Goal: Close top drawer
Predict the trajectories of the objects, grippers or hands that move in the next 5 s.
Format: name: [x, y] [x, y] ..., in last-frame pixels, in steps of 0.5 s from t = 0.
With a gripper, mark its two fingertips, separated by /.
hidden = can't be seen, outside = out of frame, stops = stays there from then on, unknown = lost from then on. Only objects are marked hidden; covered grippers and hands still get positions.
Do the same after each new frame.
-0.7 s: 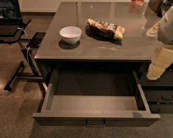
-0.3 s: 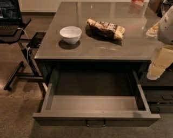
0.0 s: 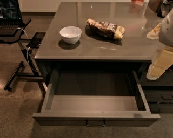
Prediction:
robot gripper: [147, 37]/[148, 78] [142, 66]/[143, 85] [140, 81]/[140, 89] [138, 89]/[138, 93] [136, 99]/[135, 104] [131, 119]/[131, 123] [130, 124]/[129, 126] [128, 124]/[127, 127] [122, 127]/[122, 129] [119, 128]/[118, 131] [119, 127]/[118, 130]

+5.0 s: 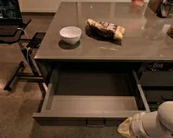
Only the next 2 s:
grey drawer with metal handle: [96, 96] [96, 96] [96, 91] [95, 83] [95, 77]
robot gripper: [119, 127]/[118, 130] [118, 123]/[115, 133] [116, 112]/[112, 129] [114, 102]/[110, 118] [111, 99]/[110, 102]

